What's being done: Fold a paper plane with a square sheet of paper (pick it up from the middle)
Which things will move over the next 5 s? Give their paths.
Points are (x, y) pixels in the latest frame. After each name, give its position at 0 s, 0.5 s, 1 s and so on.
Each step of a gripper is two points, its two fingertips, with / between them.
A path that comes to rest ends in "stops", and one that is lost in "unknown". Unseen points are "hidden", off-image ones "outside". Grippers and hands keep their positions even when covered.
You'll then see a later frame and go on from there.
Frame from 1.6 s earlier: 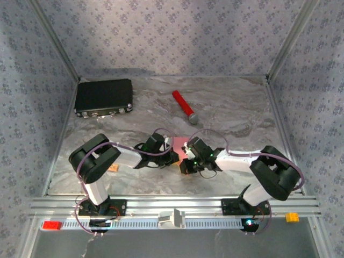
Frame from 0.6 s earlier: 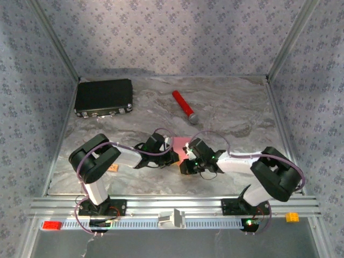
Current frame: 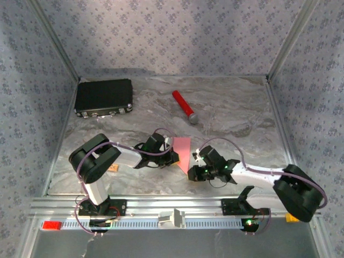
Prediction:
robot's left gripper: (180, 160)/(180, 160) (180, 160)/(180, 160) (180, 160)/(180, 160) (181, 157)/(181, 157) (179, 159)/(179, 159) (172, 151)/(172, 151) (175, 151)/(175, 151) (179, 156)/(179, 156) stops
robot's right gripper: (188, 176)/(189, 176) (180, 163)/(181, 163) (182, 169)/(182, 169) (182, 169)/(183, 169) (183, 169)/(183, 169) (182, 169)/(183, 169) (183, 169)/(183, 169) (184, 169)/(184, 169) (178, 162)/(178, 162) (185, 170)/(186, 170) (187, 169)/(188, 169)

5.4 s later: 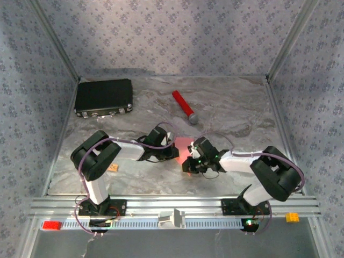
robot's left gripper: (179, 156)/(179, 156) (178, 155)/(178, 155) (178, 155)/(178, 155) (178, 155)/(179, 155) (179, 158)/(179, 158) (169, 152)/(169, 152) (168, 146)/(169, 146) (167, 146)/(169, 145) (160, 146)/(163, 144) (150, 146)/(157, 143) (148, 149)/(157, 143)
robot's right gripper: (183, 170)/(183, 170) (192, 173)/(193, 173) (183, 164)/(184, 164) (185, 168)/(185, 168) (185, 167)/(186, 167) (186, 167)/(186, 167) (188, 162)/(190, 162) (193, 157)/(195, 158) (196, 149)/(205, 152) (198, 155)/(207, 157) (195, 156)/(204, 158)

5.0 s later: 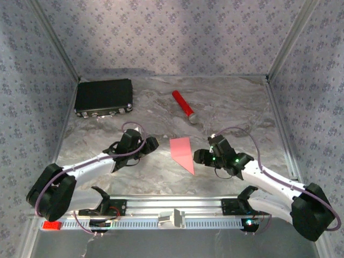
robot's left gripper: (148, 149)/(157, 143) (151, 150)/(160, 144) (156, 149)/(165, 144) (159, 147)/(167, 142) (158, 148)/(167, 143) (159, 149)/(167, 144) (161, 151)/(169, 146) (165, 151)/(173, 145) stops
robot's right gripper: (195, 156)/(204, 158) (191, 160)/(198, 161) (189, 157)/(195, 159) (188, 158)/(194, 160) (189, 159)/(194, 160) (190, 159)/(192, 160) (190, 156)/(191, 156) (190, 156)/(193, 157) (190, 157)/(193, 158) (190, 157)/(191, 157) (192, 155)/(193, 155)

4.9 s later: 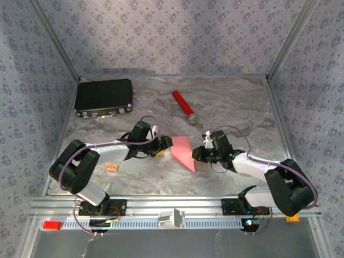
robot's left gripper: (165, 151)/(173, 145) (170, 147)/(177, 142) (177, 142)/(178, 141) (173, 141)/(173, 141) (174, 142)/(175, 141) (176, 143)/(177, 141) (176, 142)/(178, 141) (177, 142)/(178, 141) (177, 142)/(178, 141) (172, 144)/(178, 139) (162, 141)/(170, 134)
robot's right gripper: (192, 154)/(192, 154) (193, 155)/(194, 155) (194, 155)/(197, 156) (191, 156)/(200, 154) (191, 158)/(200, 153) (187, 163)/(194, 157) (187, 162)/(192, 157) (188, 161)/(191, 158) (188, 160)/(190, 158) (188, 160)/(189, 159) (186, 160)/(186, 159)

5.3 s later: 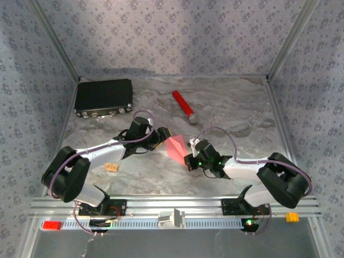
robot's left gripper: (162, 142)/(170, 135) (163, 145)/(170, 138) (168, 145)/(172, 142) (175, 144)/(176, 143) (173, 148)/(173, 147) (172, 150)/(172, 149) (172, 150)/(172, 149) (172, 149)/(173, 149) (176, 146)/(177, 146) (179, 146)/(180, 145) (181, 146)/(181, 145)

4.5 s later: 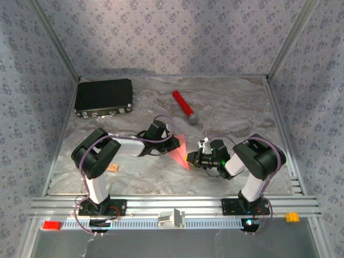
robot's right gripper: (185, 158)/(185, 158) (185, 158)/(185, 158) (185, 158)/(185, 158) (185, 158)/(185, 158) (185, 160)/(188, 161) (186, 162)/(188, 164) (188, 164)/(189, 164) (189, 165)/(190, 165) (189, 161)/(190, 161) (181, 158)/(181, 158) (183, 162)/(183, 162)

